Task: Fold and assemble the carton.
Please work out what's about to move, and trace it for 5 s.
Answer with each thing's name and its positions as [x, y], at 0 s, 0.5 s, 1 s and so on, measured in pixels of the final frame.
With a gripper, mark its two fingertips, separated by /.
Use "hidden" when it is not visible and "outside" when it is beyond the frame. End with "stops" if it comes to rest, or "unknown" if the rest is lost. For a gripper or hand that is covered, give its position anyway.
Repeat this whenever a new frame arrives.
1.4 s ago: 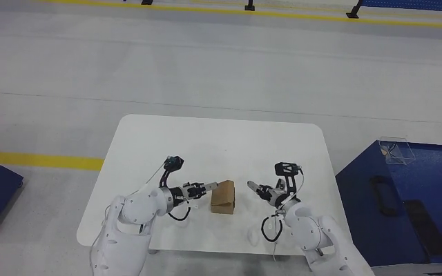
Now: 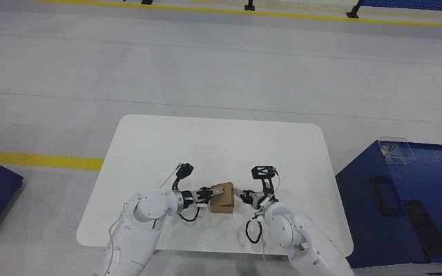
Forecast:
small brown cardboard carton: [222, 198] [222, 198] [223, 197] [223, 197] [223, 197] [223, 197] [220, 197] [219, 198] [223, 194] [225, 189] [215, 197]
robot's left gripper: [208, 195]/[224, 189] [210, 197]/[224, 191] [210, 198]/[223, 192] [202, 193]/[221, 186] [199, 184]/[223, 193] [205, 176]/[223, 209] [206, 180]/[219, 216] [207, 180]/[221, 215] [218, 189]/[225, 206] [214, 185]/[222, 184] [193, 173]/[214, 174]
robot's right gripper: [232, 190]/[265, 188] [231, 191]/[263, 189] [230, 189]/[263, 188] [229, 191]/[262, 189] [232, 186]/[264, 186] [245, 177]/[276, 182] [228, 189]/[260, 188] [232, 179]/[263, 182] [240, 172]/[270, 178] [249, 170]/[278, 178] [248, 173]/[278, 180]

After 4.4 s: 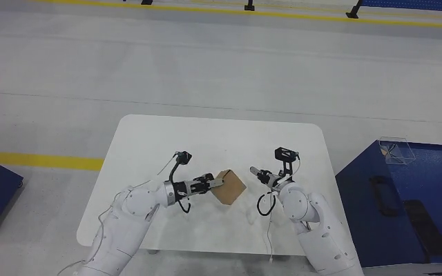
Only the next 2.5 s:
small brown cardboard carton: [228, 187] [215, 197] stops
robot's left gripper: [215, 180]/[223, 181] [198, 183]/[217, 182] [211, 175]/[231, 196] [227, 189]/[227, 189] stops

